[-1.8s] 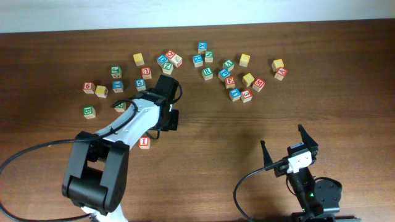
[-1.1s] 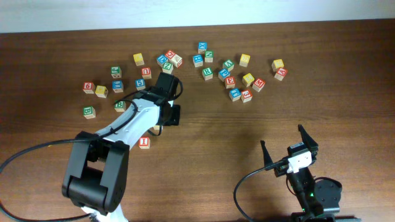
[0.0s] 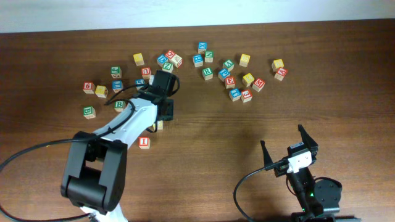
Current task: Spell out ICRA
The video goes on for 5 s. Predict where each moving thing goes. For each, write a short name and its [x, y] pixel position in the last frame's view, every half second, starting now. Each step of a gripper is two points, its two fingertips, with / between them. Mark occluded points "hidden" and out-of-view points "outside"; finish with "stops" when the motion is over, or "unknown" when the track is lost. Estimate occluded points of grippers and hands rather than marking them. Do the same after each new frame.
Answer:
robot's left gripper: [150, 110]/[163, 110] [145, 112]/[168, 110] [144, 111]/[170, 110] [146, 112]/[167, 111] [152, 119]/[166, 118] [153, 121]/[163, 121] [153, 122]/[162, 122] [153, 123]/[165, 122] [154, 122]/[165, 121] [155, 122]/[163, 122] [153, 121]/[160, 120]

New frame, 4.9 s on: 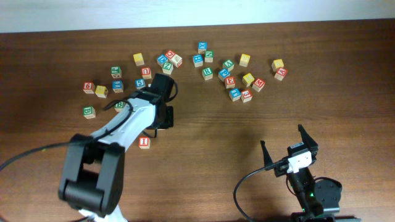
yellow letter C block: [160, 125] hidden hidden hidden [161, 143] [161, 143] hidden hidden hidden hidden hidden
robot's left gripper: [155, 122]/[162, 122] [157, 130]/[164, 129] [158, 141]/[165, 140] [157, 141]/[164, 141] [154, 140]/[164, 139] [165, 128]/[165, 128] [171, 141]/[171, 141] [163, 142]/[163, 142] [162, 140]/[162, 140] [159, 139]/[159, 139] [159, 140]/[159, 140]

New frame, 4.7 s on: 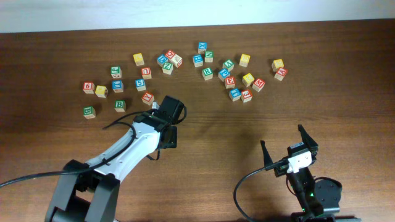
robot's left gripper: [159, 139]/[159, 139] [159, 140]/[159, 140] [161, 132]/[161, 132] [153, 123]/[153, 123] [154, 126]/[154, 126] [153, 128]/[153, 128] [152, 130]/[152, 130] [152, 132]/[152, 132] [153, 126]/[153, 126] [113, 122]/[132, 115] [90, 134]/[115, 119]

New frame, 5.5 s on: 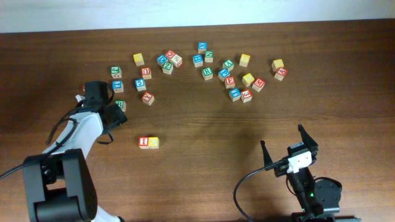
robot's right gripper: [263, 141]/[294, 129] [263, 141]/[294, 129] [263, 141]/[294, 129] [264, 139]/[296, 128] [267, 139]/[298, 129] [276, 108]/[310, 94] [260, 85]/[288, 80] stops

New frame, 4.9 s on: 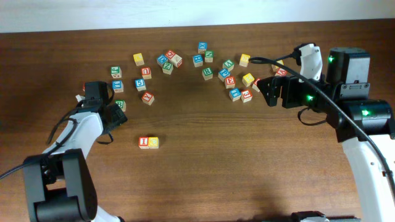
robot's right gripper: [259, 83]/[288, 79] [259, 83]/[288, 79] [259, 83]/[288, 79] [259, 83]/[288, 79] [259, 83]/[288, 79] [259, 83]/[288, 79] [260, 76]/[288, 71] [261, 56]/[290, 53] [214, 38]/[244, 26] [203, 70]/[204, 69] [195, 68]/[215, 55]

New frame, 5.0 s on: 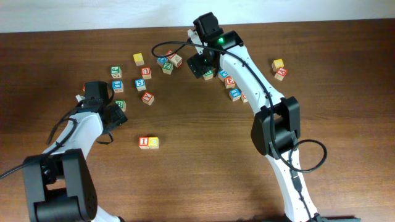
green letter R block: [207, 74] hidden hidden hidden [207, 86] [203, 109] [185, 124] [172, 136] [171, 136] [169, 141] [169, 141]
robot's right gripper: [195, 68]/[215, 55] [203, 75]/[211, 69] [206, 77]/[211, 74] [205, 76]/[210, 73] [206, 86]/[209, 84] [201, 108]/[205, 107] [174, 129]/[178, 127] [167, 137]/[171, 135] [165, 137]/[172, 134] [162, 136]/[173, 131] [186, 120]/[187, 120]

